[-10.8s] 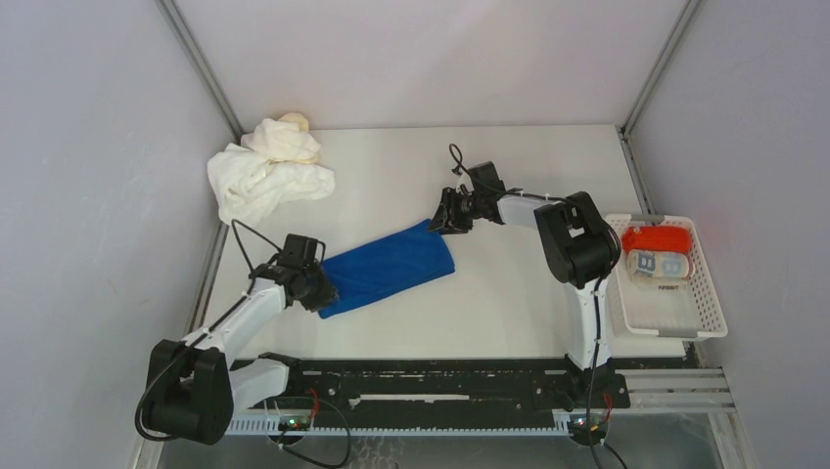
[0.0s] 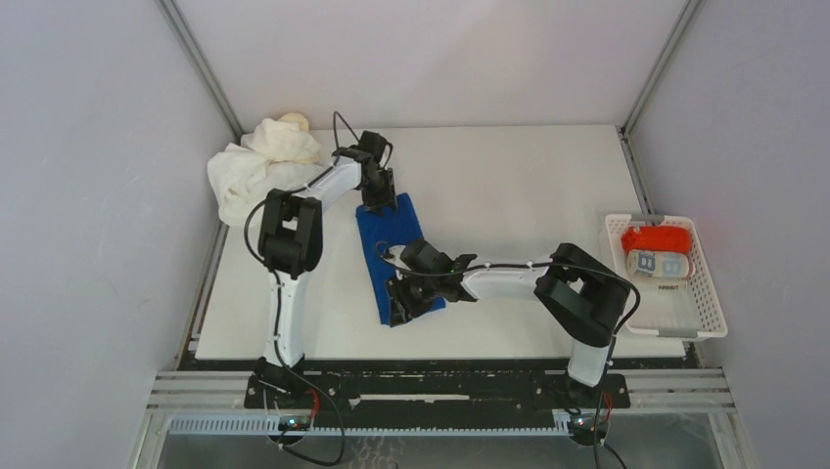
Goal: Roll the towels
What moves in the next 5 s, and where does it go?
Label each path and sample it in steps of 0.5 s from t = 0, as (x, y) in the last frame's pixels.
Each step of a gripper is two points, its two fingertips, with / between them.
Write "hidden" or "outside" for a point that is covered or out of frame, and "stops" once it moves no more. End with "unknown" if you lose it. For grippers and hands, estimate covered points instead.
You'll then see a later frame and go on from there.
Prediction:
robot's left gripper: (383, 214)/(395, 212) (378, 183)/(399, 179) (385, 223)/(404, 220) (396, 218)/(413, 215) (368, 200)/(397, 193) (319, 281)/(348, 262) (306, 300)/(332, 277) (316, 302)/(340, 277) (331, 301)/(354, 278) (345, 299)/(360, 284) (354, 295)/(362, 287)
robot's right gripper: (391, 323)/(400, 318) (412, 279)/(423, 275) (426, 301)/(435, 300) (419, 304)/(427, 302) (410, 292)/(422, 275) (414, 313)/(418, 292) (393, 315)/(396, 301) (385, 309)/(390, 288) (394, 318)/(399, 298) stops

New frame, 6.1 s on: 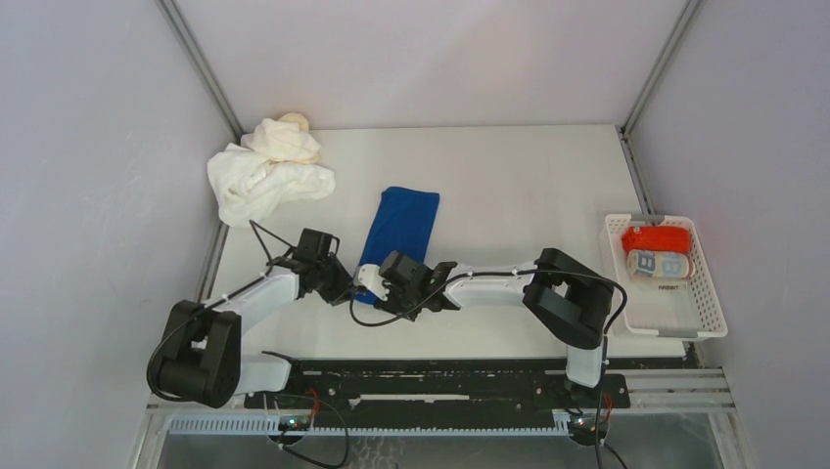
robot's left gripper: (352, 296)/(359, 289) (344, 294)/(353, 286) (333, 290)/(355, 271) (341, 302)/(352, 289) (355, 304)/(361, 298) (356, 288)/(363, 281) (358, 284)/(367, 273) (359, 278)/(365, 271) (356, 284)/(359, 281) stops
robot's right gripper: (399, 310)/(402, 299) (401, 303)/(402, 303) (403, 301)/(403, 301) (404, 297)/(404, 297) (402, 295)/(402, 295) (402, 295)/(402, 295) (401, 294)/(402, 294) (401, 294)/(401, 294) (400, 293)/(401, 293) (398, 278)/(404, 273) (379, 299)/(384, 286)

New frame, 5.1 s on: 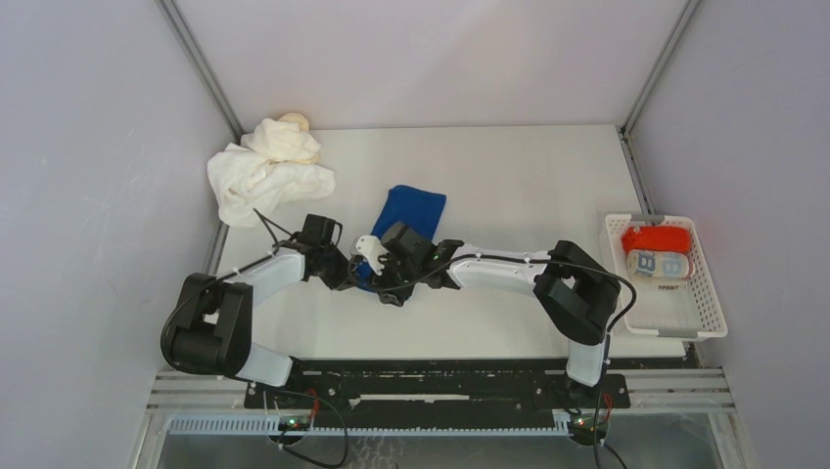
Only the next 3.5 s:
robot's right gripper: (382, 299)/(387, 286) (391, 297)/(394, 289) (386, 299)/(389, 287) (396, 306)/(399, 293) (396, 302)/(400, 288) (393, 299)/(397, 284) (396, 303)/(400, 288) (401, 294)/(406, 280)

